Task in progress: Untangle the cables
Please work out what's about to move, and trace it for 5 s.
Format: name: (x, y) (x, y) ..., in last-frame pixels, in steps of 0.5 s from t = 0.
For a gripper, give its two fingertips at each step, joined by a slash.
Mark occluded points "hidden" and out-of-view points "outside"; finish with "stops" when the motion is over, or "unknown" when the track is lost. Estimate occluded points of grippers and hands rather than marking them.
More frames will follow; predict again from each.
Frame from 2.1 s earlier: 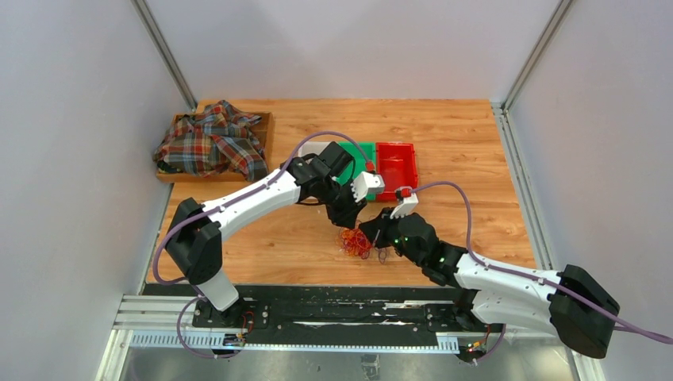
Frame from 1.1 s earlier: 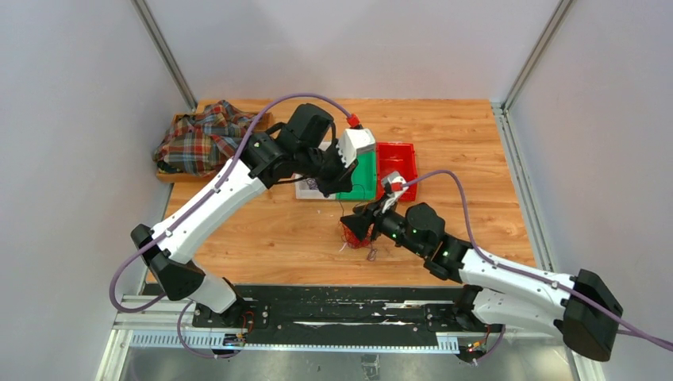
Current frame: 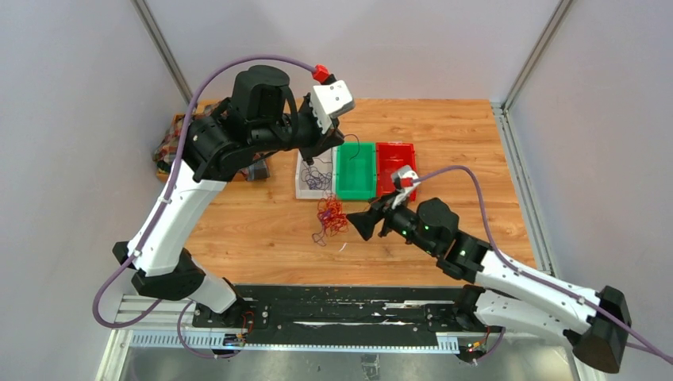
purple cable: (328, 202) (331, 192) (330, 165) (316, 154) (288, 118) (317, 132) (304, 134) (304, 131) (307, 126) (308, 119) (306, 120)
orange cable: (332, 215) (331, 226) (330, 229) (330, 229) (330, 253) (347, 273) stops
orange cable: (332, 216) (331, 226) stops
robot's left gripper: (344, 140)/(344, 140) (348, 129)/(348, 129) (340, 95)/(340, 95) outside outside outside outside (317, 36)/(317, 36) (305, 5)/(305, 5) (309, 4)/(309, 4) outside
robot's right gripper: (347, 214)/(367, 200) (323, 197)/(330, 192) (320, 220)/(327, 216) (326, 240)/(339, 232) (334, 240)/(347, 233) (343, 230)/(354, 225) (359, 226)/(371, 222) (364, 223)/(376, 220) stops

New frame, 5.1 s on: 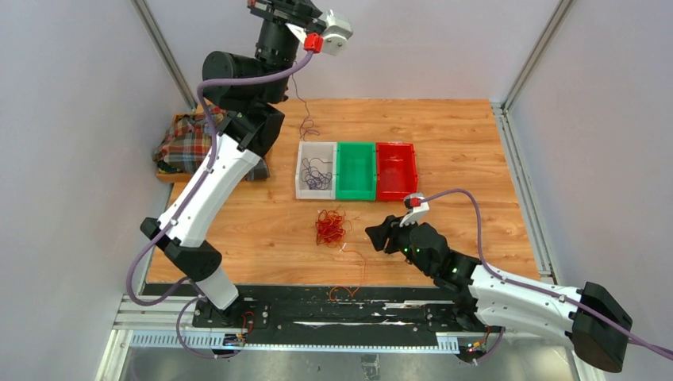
purple cable: (306, 120) (302, 121) (315, 145) (325, 123) (318, 118) (315, 126) (316, 139) (317, 153) (317, 168) (317, 175) (318, 180)
robot's left gripper: outside outside outside (319, 22)/(319, 22) outside outside (324, 45)/(324, 45) (310, 32)/(310, 32) (315, 122)/(315, 122) (322, 148)/(322, 148) (321, 156)/(321, 156)

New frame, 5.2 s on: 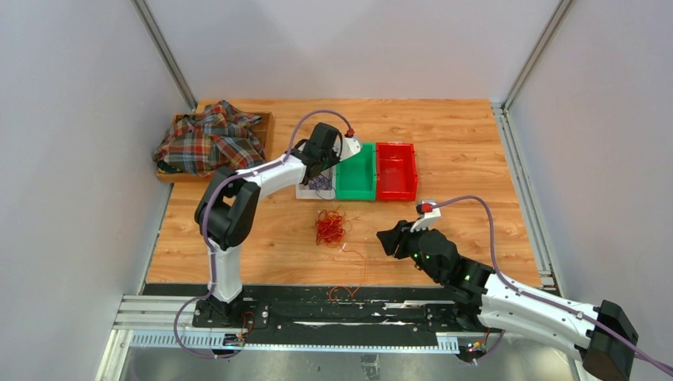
robot's left gripper: (319, 157)/(319, 157) (313, 132)/(325, 152) (317, 151)/(324, 171) (323, 174)/(327, 191) (325, 176)/(325, 177) (315, 153)/(315, 153) (311, 154)/(316, 166) (311, 127)/(323, 154) (309, 161)/(321, 189) (308, 147)/(322, 175) (308, 149)/(321, 178)
robot's right gripper: (378, 232)/(388, 230) (378, 230)/(387, 229) (378, 230)/(387, 229) (379, 230)/(387, 229) (380, 228)/(386, 227) (381, 228)/(387, 227) (382, 228)/(387, 227) (378, 229)/(389, 227) (355, 253)/(368, 249) (353, 270)/(358, 268) (359, 259)/(373, 254)

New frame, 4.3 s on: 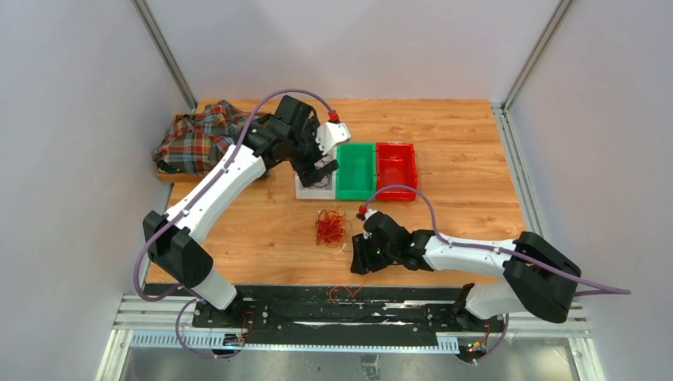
orange cable: (350, 276) (350, 276) (349, 276) (352, 238) (347, 227) (344, 218) (353, 220) (346, 212) (342, 197) (343, 188) (348, 179)
red cable bundle: (330, 226) (330, 226) (330, 226) (331, 227) (343, 235) (338, 227) (351, 234) (345, 232) (333, 213) (328, 207) (340, 213)
orange cable: (331, 225) (331, 225) (331, 225) (331, 225) (342, 232) (339, 227) (354, 233) (348, 231) (337, 212) (331, 206) (341, 211)
robot's left gripper: (309, 151)/(322, 179) (308, 149)/(321, 177) (308, 149)/(321, 178) (314, 161)/(323, 192) (333, 178)/(336, 205) (338, 185)/(341, 207) (344, 190)/(348, 205) (345, 197)/(345, 197) (345, 181)/(345, 181) (348, 179)/(348, 179) (352, 178)/(352, 178)
robot's right gripper: (351, 270)/(361, 267) (356, 259)/(367, 255) (355, 272)/(364, 270) (352, 224)/(352, 223) (348, 205)/(349, 204) (342, 191)/(342, 190) (337, 186)/(337, 186) (339, 188)/(344, 180) (359, 202)/(372, 189) (330, 206)/(341, 189) (320, 188)/(327, 180)

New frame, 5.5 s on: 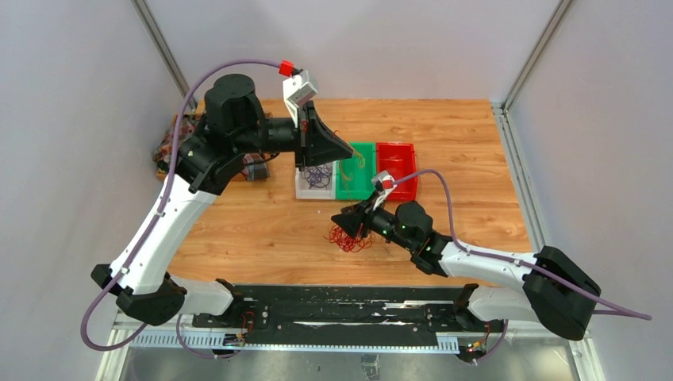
orange cable: (351, 174) (343, 148) (326, 124) (274, 66) (298, 103) (336, 143) (356, 148) (359, 166) (357, 169) (357, 173) (356, 177)
red cable bundle: (350, 238) (348, 235) (350, 241) (353, 254) (355, 260) stops
orange cable: (350, 236) (349, 232) (350, 237) (353, 252) (355, 259) stops
robot's left gripper: (352, 153)/(352, 153) (347, 111)/(347, 111) (323, 68)/(323, 68) outside (313, 66)/(313, 66) (353, 115)/(353, 115) (372, 119)/(372, 119) (377, 127)/(377, 127) (356, 138)/(356, 138) (353, 162)/(353, 162) (353, 165)/(363, 177)
robot's right gripper: (332, 216)/(340, 210) (334, 229)/(346, 221) (337, 234)/(349, 228) (343, 240)/(355, 234) (350, 226)/(364, 220) (370, 231)/(389, 227) (387, 233)/(406, 231) (392, 234)/(410, 234) (392, 235)/(409, 235) (392, 229)/(410, 230) (393, 222)/(411, 224)

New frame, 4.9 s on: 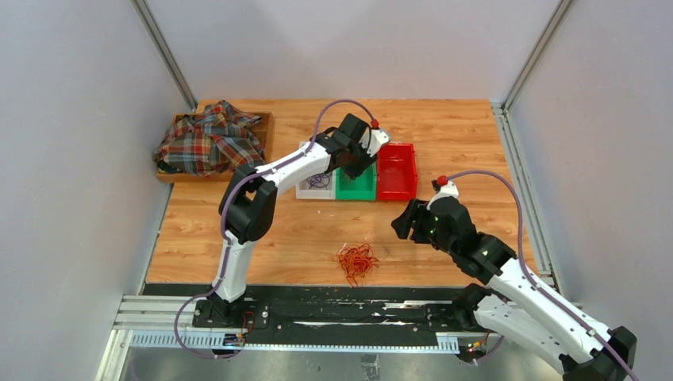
red cable bundle: (356, 261) (356, 261) (356, 261) (356, 261) (356, 261) (352, 242) (349, 242) (355, 232) (360, 238) (354, 248) (341, 251)
orange cable: (356, 259) (356, 259) (356, 259) (356, 259) (356, 259) (352, 240) (349, 238) (354, 227) (358, 223) (355, 211) (350, 198)
robot's left gripper: (355, 166)/(361, 174) (357, 146)/(371, 163) (354, 167)/(363, 185) (339, 215)/(345, 233) (340, 238)/(349, 250) (354, 226)/(354, 226) (355, 215)/(355, 215) (360, 206)/(360, 206) (364, 193)/(364, 193) (368, 155)/(368, 155) (364, 153)/(364, 153)
robot's right gripper: (394, 222)/(412, 224) (391, 227)/(409, 228) (387, 231)/(404, 232) (377, 243)/(392, 244) (387, 237)/(403, 238) (377, 222)/(394, 220) (362, 217)/(377, 206) (352, 212)/(369, 201) (343, 204)/(360, 197) (355, 217)/(372, 213) (365, 198)/(386, 192)

